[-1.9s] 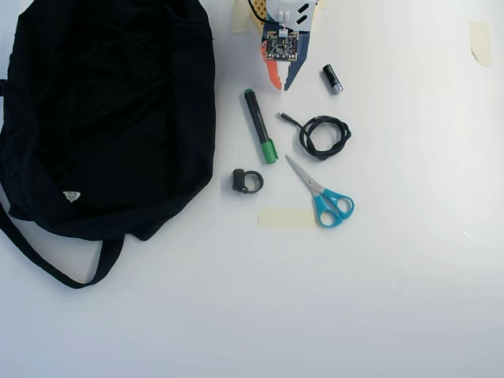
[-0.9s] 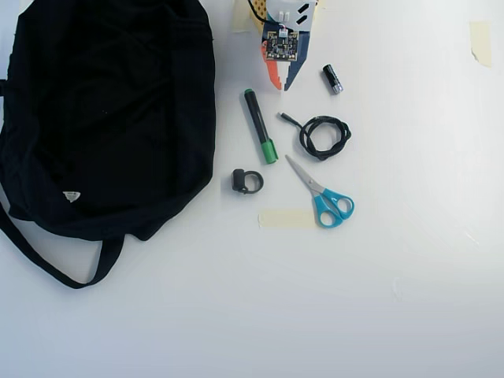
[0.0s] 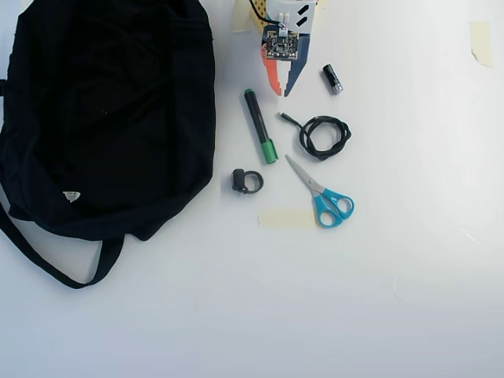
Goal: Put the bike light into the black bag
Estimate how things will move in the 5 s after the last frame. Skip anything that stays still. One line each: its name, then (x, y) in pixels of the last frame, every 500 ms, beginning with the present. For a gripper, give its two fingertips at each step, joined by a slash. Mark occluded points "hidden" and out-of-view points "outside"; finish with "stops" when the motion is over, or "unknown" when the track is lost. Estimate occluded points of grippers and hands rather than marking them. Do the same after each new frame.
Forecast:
gripper: (277, 100)/(277, 100) (314, 131)/(314, 131) (315, 229)/(316, 229) (318, 250)/(318, 250) (310, 229)/(310, 229) (298, 167)/(298, 167) (278, 158)/(278, 158) (267, 181)/(267, 181) (262, 194)/(271, 184) (260, 194)/(272, 180) (248, 192)/(261, 178)

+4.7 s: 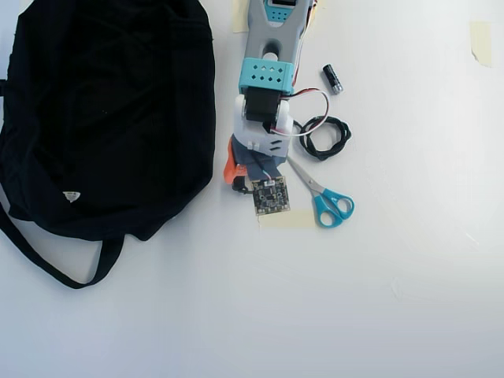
black bike light with ring strap: (247, 181) (247, 181) (247, 181) (248, 181) (267, 186) (295, 162) (307, 109) (284, 89) (204, 83) (115, 68) (111, 78)
gripper: (256, 194)/(268, 180) (249, 192)/(264, 175) (250, 191)/(266, 173) (249, 195)/(258, 185) (255, 199)/(258, 196) (283, 189)/(286, 184) (295, 128)/(298, 124) (281, 110)/(284, 107) (187, 106)/(193, 107) (81, 62)/(88, 66) (91, 81)/(107, 89)

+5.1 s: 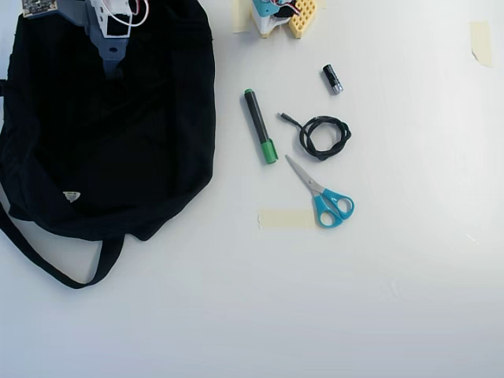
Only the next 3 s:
gripper: (87, 76)/(104, 84) (209, 96)/(209, 96) (267, 83)/(267, 83) (280, 92)/(280, 92) stops

